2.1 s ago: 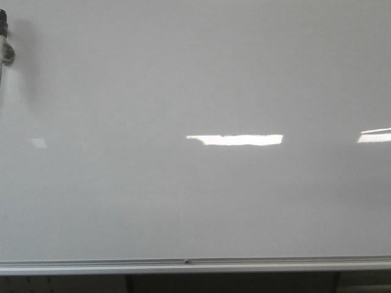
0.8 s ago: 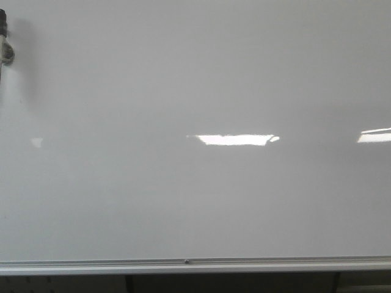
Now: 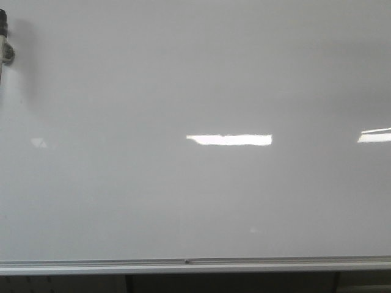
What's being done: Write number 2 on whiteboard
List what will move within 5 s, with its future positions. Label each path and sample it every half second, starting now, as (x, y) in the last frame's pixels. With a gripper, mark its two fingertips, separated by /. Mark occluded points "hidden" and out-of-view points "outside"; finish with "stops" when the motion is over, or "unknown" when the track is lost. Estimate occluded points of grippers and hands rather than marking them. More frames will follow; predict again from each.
taped black-and-white marker: (2, 49) (2, 49) (2, 49) (2, 49) (2, 49) (2, 49) (2, 46) (1, 30) (18, 7) (108, 26) (192, 42)
left gripper: outside outside outside outside (9, 32)/(10, 68) (19, 43)/(12, 76) (19, 43)/(6, 76) (17, 40)/(2, 73) outside (77, 71)/(88, 52) (155, 88)/(168, 69)
right gripper: outside outside outside outside outside outside outside outside outside (334, 18)/(319, 12) (238, 22)/(222, 10)

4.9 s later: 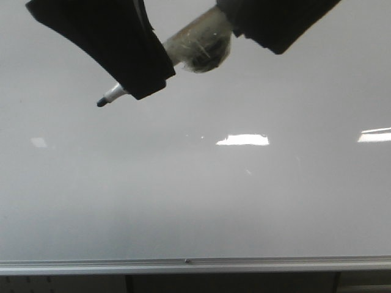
taped black-and-white marker: (191, 43) (194, 37) (193, 37) (354, 24) (370, 28) (368, 34) (343, 42) (352, 63) (348, 84) (365, 66) (372, 59)
left gripper: (154, 89)/(167, 70) (157, 84)/(170, 65) (159, 91)/(174, 70) (34, 23)/(47, 4) outside outside (9, 5)/(13, 0) (9, 4)/(13, 0) (9, 4)/(13, 0) (9, 5)/(13, 0) (46, 14)/(54, 1)
right gripper: (240, 23)/(222, 11) (229, 16)/(220, 5) (228, 16)/(220, 5) (381, 5)/(373, 0) outside outside (353, 43)/(347, 27) (364, 70)/(358, 50) (361, 98)/(354, 77) outside outside

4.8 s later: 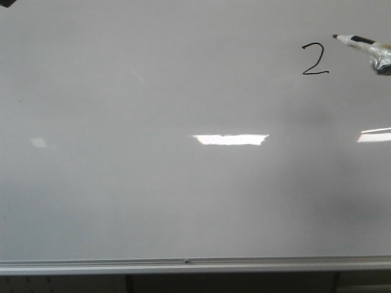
taped black-and-white marker: (379, 51) (363, 69) (353, 70) (312, 68) (225, 61) (138, 55) (19, 51) hidden hidden hidden hidden
left gripper: (9, 5)/(13, 0) (97, 25)/(109, 3) (225, 88)/(245, 62) (270, 118)/(293, 91) (192, 98)/(208, 76) (113, 78)/(124, 60) outside outside outside (5, 55)/(0, 71) outside

